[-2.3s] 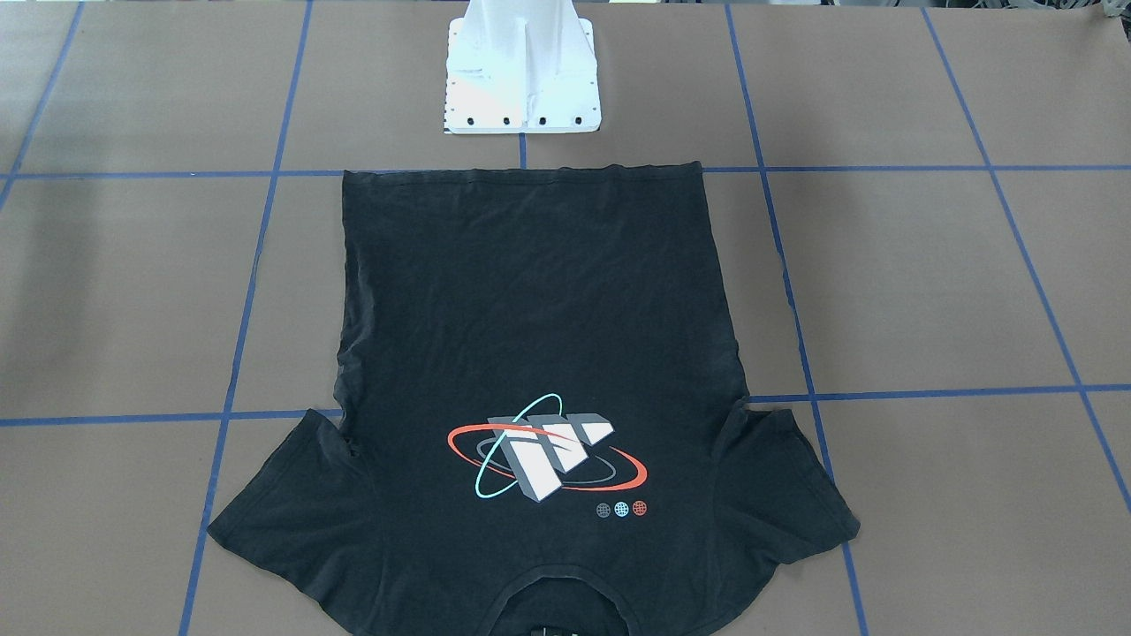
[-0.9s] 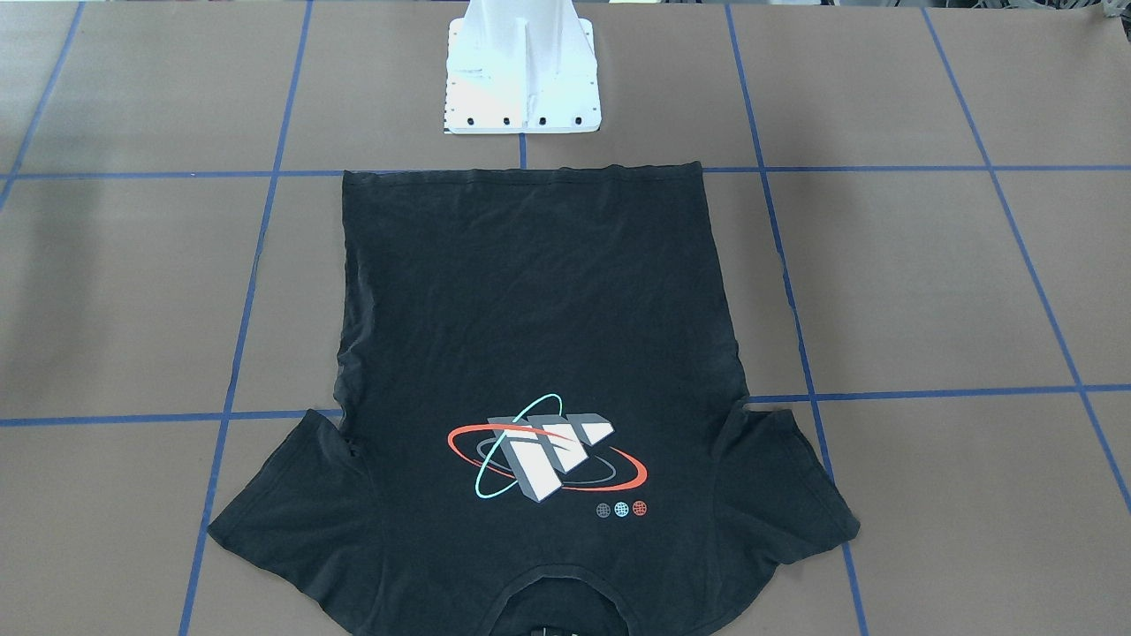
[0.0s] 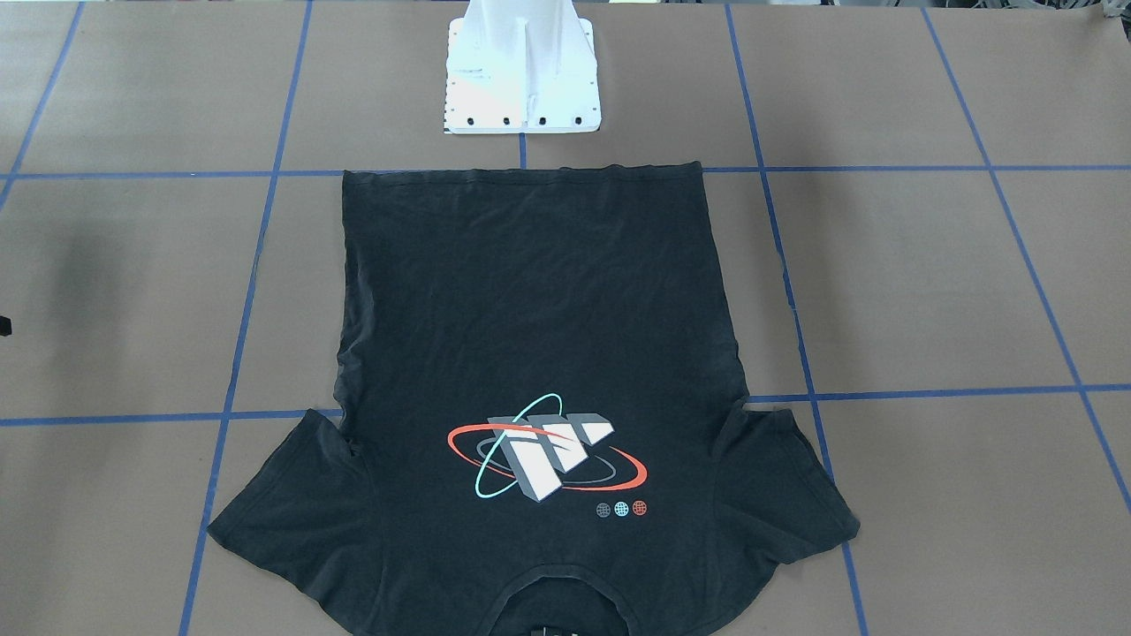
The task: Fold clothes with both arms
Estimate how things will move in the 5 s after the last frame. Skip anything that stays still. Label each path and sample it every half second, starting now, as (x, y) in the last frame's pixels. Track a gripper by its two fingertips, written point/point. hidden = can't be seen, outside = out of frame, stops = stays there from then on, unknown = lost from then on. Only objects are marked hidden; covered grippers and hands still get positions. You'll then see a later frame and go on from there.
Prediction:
robot's left gripper: outside outside outside outside outside outside outside outside outside outside/(1116, 265) (1044, 368)/(971, 337)
robot's right gripper: (11, 333)/outside (88, 430)/(15, 458) (221, 487)/(152, 496) (242, 517)/(182, 519) (244, 524)/(195, 526) (228, 529)/(225, 530) (283, 528)/(282, 528) (398, 497)/(397, 497) (439, 499)/(438, 500) (484, 505)/(443, 503) (488, 457)/(422, 452)

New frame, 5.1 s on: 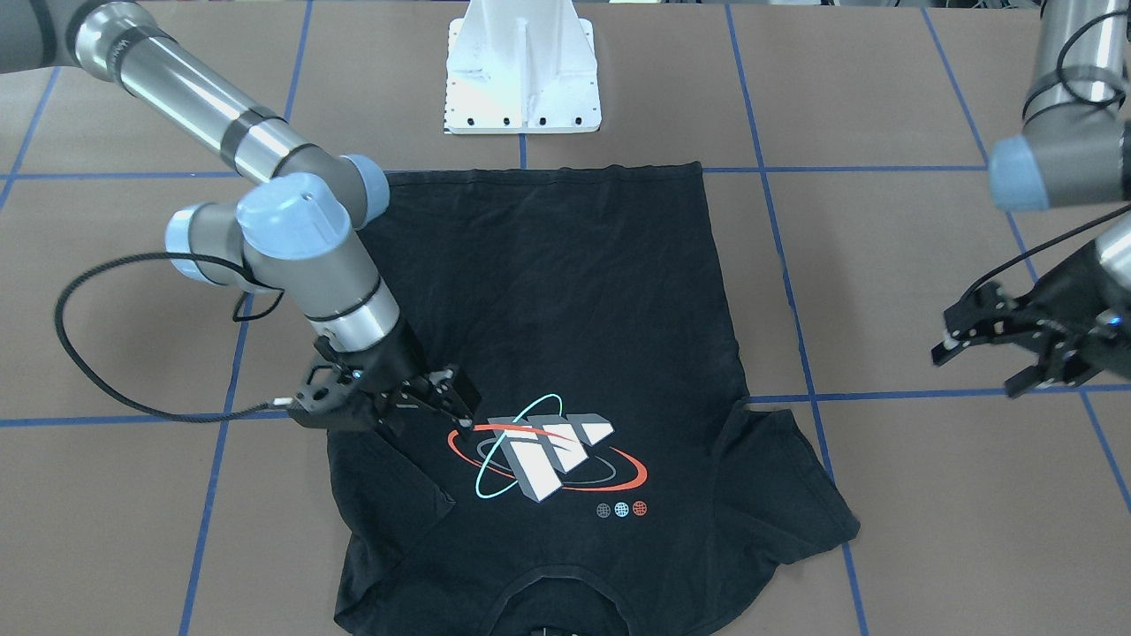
robot's left gripper: (1005, 393)/(936, 363) (942, 483)/(881, 458) (911, 521)/(863, 505) (869, 528)/(843, 521) (869, 532)/(848, 527) (866, 537)/(847, 532) (854, 534)/(853, 534) (815, 515)/(815, 515) (718, 482)/(717, 482) (699, 521)/(698, 521) (695, 528)/(674, 526)
robot's right gripper: (467, 434)/(403, 431) (397, 355)/(339, 358) (374, 342)/(317, 345) (374, 342)/(317, 345) (379, 341)/(322, 344) (381, 341)/(324, 344) (383, 341)/(326, 344) stops

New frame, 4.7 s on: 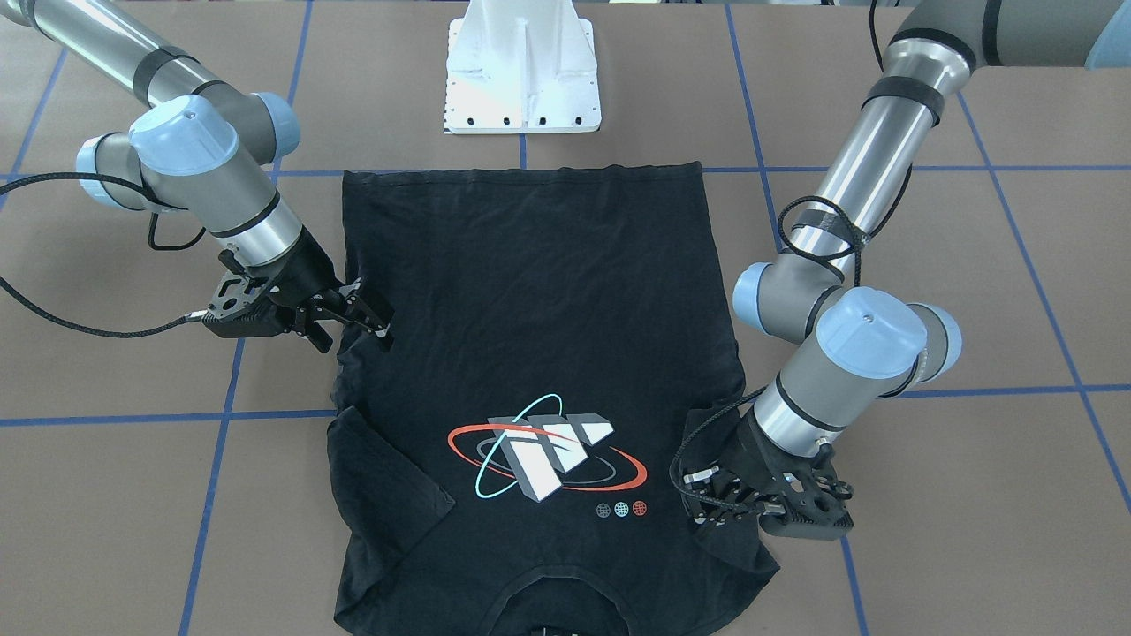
robot's left gripper: (693, 531)/(693, 531) (703, 515)/(662, 509) (710, 430)/(652, 411) (722, 370)/(668, 345) (722, 349)/(669, 320) (725, 343)/(672, 313) (729, 346)/(676, 317) (730, 348)/(677, 320) (729, 348)/(677, 320) (712, 323)/(663, 300) (707, 235)/(667, 218)
robot's right gripper: (389, 348)/(332, 350) (391, 346)/(335, 347) (413, 287)/(363, 276) (381, 224)/(339, 206) (371, 205)/(339, 187) (381, 190)/(353, 174) (378, 183)/(350, 168) (365, 186)/(339, 171) (352, 181)/(349, 180) (351, 162)/(350, 162) (344, 139)/(344, 138)

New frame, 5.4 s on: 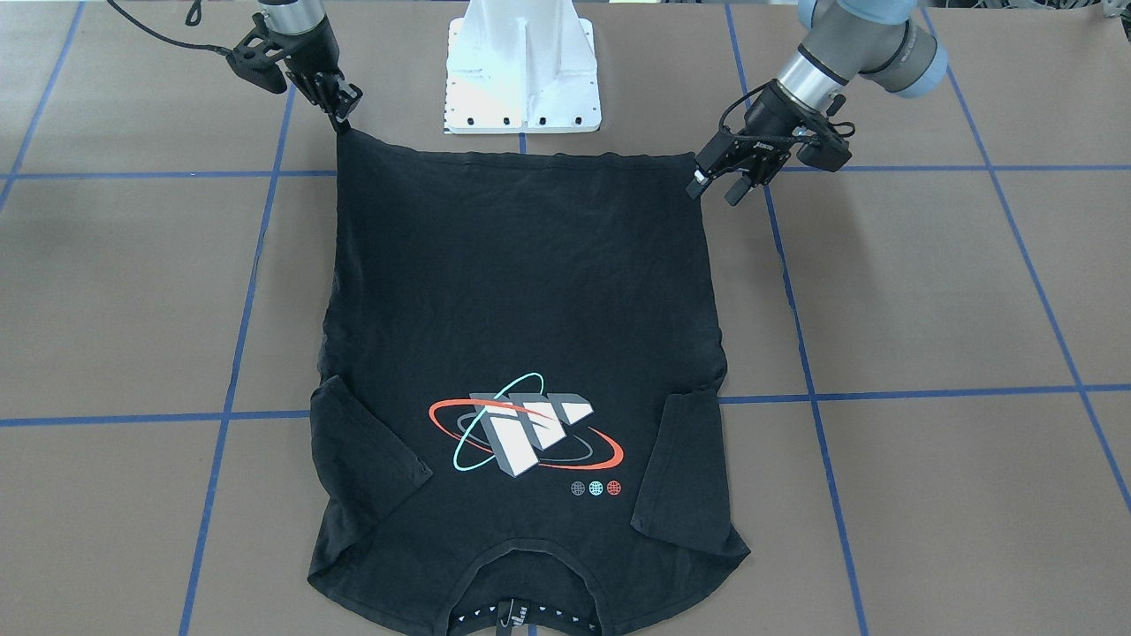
black printed T-shirt: (521, 390) (521, 390) (521, 390) (521, 390) (521, 390) (521, 390) (522, 385) (524, 368) (526, 351) (527, 364) (529, 389)
robot's left gripper: (725, 204)/(689, 198) (717, 183)/(683, 187) (707, 160)/(677, 168) (699, 154)/(678, 160) (698, 156)/(681, 161) (692, 158)/(686, 160) (690, 148)/(690, 148) (692, 112)/(692, 112) (686, 72)/(686, 72) (683, 100)/(683, 100) (722, 200)/(722, 200)
robot's right gripper: (345, 133)/(345, 133) (347, 133)/(346, 133) (347, 133)/(347, 132) (347, 133)/(347, 133) (346, 133)/(346, 133) (346, 133)/(345, 133) (348, 132)/(347, 131) (342, 117)/(342, 117) (340, 99)/(339, 99) (334, 139)/(334, 138) (330, 210)/(330, 210)

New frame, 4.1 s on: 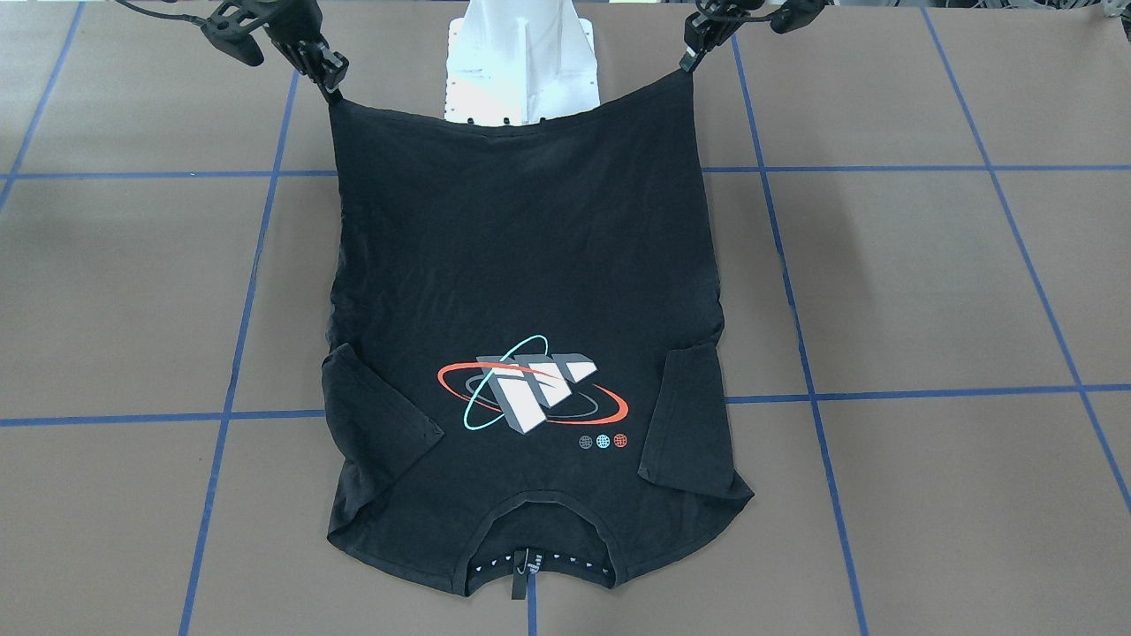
black printed T-shirt: (527, 346) (528, 371) (529, 396) (530, 421) (533, 432) (535, 441) (539, 448) stops
robot's left gripper: (684, 72)/(684, 72) (689, 122)/(689, 122) (741, 227)/(741, 227) (772, 312)/(772, 312) (777, 404)/(777, 404) (782, 476)/(782, 476) (794, 490)/(794, 490) (824, 498)/(812, 505) (840, 507)/(824, 516) (839, 499)/(820, 509) (842, 497)/(823, 506)
robot's right gripper: (337, 105)/(337, 105) (336, 154)/(335, 154) (318, 236)/(317, 235) (268, 339)/(267, 339) (292, 454)/(292, 454) (293, 509)/(293, 508) (290, 521)/(286, 519) (319, 538)/(292, 516) (348, 462)/(317, 438) (360, 358)/(327, 335) (371, 336)/(340, 313)

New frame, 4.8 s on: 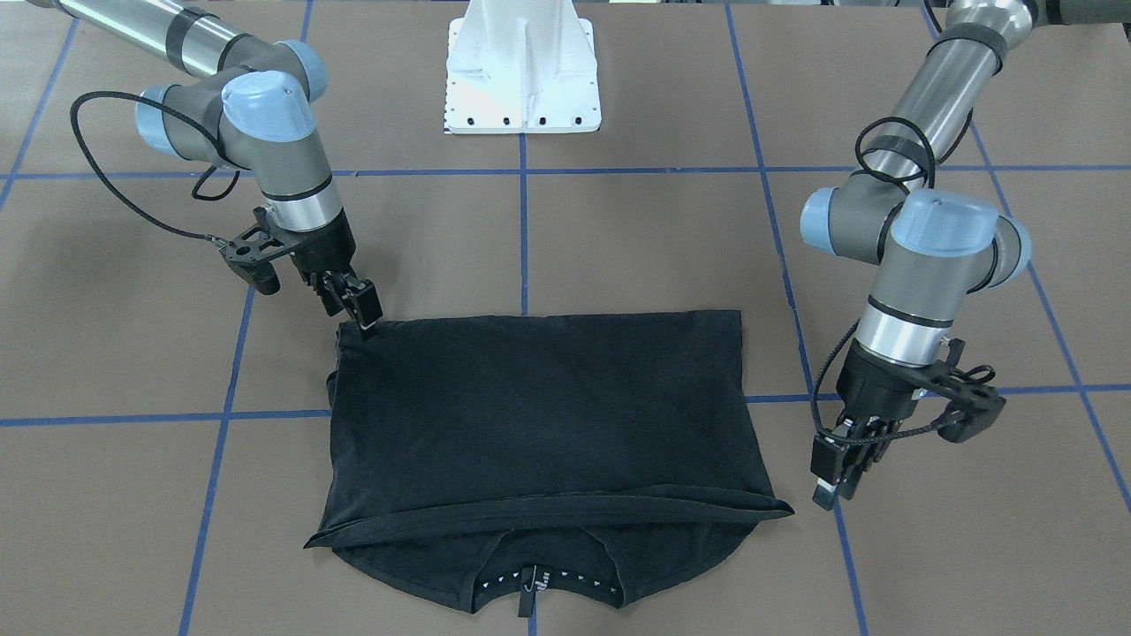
black printed T-shirt: (543, 450) (543, 450) (542, 450) (529, 431) (515, 411) (501, 387) (483, 345) (465, 303) (452, 274) stops
robot's left gripper: (842, 497)/(823, 506) (844, 496)/(825, 506) (848, 493)/(830, 503) (858, 490)/(839, 499) (858, 488)/(840, 498) (845, 476)/(826, 485) (793, 423)/(773, 426) (738, 347)/(716, 348) (696, 282)/(670, 287) (685, 268)/(658, 277) (682, 265)/(658, 274)
robot's right gripper: (369, 339)/(338, 316) (373, 332)/(343, 311) (369, 334)/(344, 316) (362, 327)/(359, 326) (351, 308)/(351, 308) (368, 209)/(368, 208) (385, 100)/(384, 100) (413, 46)/(389, 39) (414, 104)/(377, 90) (405, 176)/(371, 160) (396, 191)/(363, 174)

